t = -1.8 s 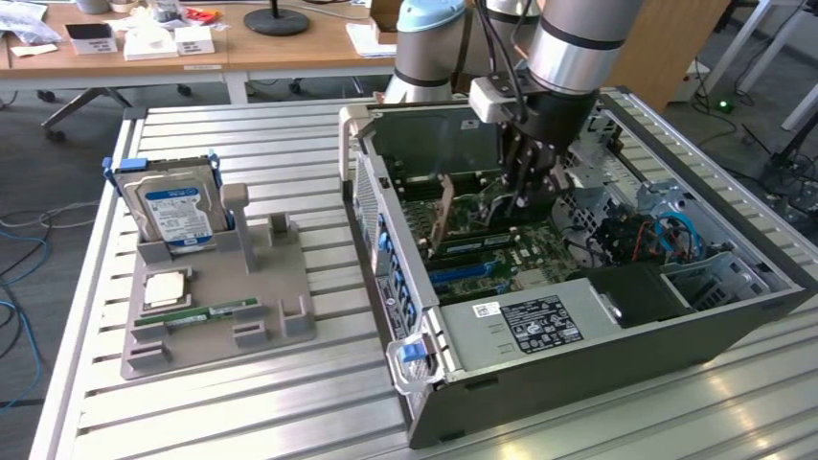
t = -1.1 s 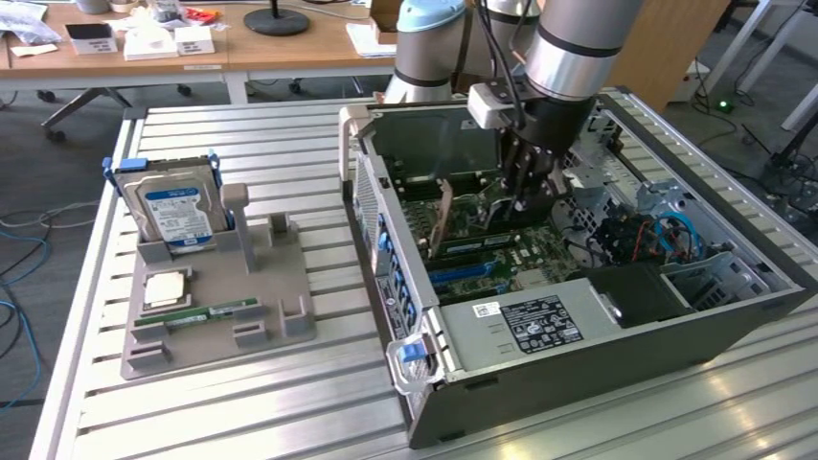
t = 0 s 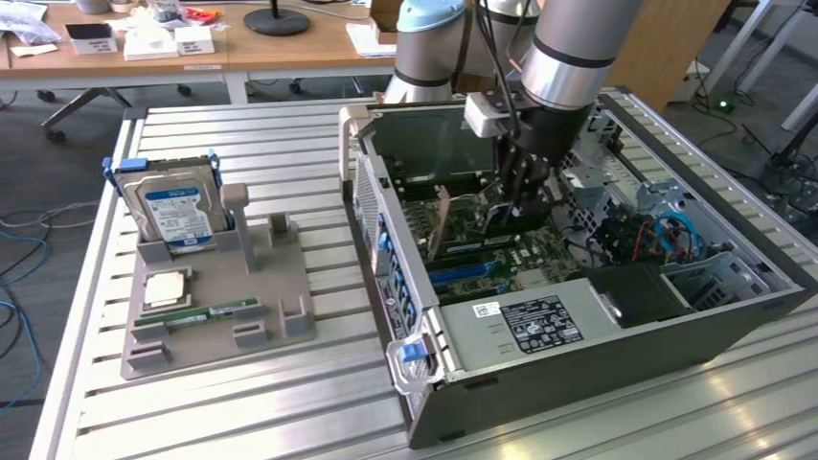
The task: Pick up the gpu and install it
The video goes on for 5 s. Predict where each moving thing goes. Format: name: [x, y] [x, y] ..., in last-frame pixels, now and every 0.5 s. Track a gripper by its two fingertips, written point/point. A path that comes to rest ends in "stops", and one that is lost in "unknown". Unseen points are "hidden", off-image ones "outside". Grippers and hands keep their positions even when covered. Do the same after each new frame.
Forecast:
graphics card with metal bracket: [491, 220] [491, 221] [489, 222] [489, 224] [488, 225] [487, 227] [486, 229] [484, 230] stops
gripper: [503, 213]/[509, 222] [503, 213]/[509, 222] [503, 215]/[509, 224] [503, 217]/[509, 226] [501, 218]/[507, 227] [500, 219]/[505, 229] [498, 221]/[504, 230] [496, 221]/[502, 231] [495, 222]/[501, 232] stops

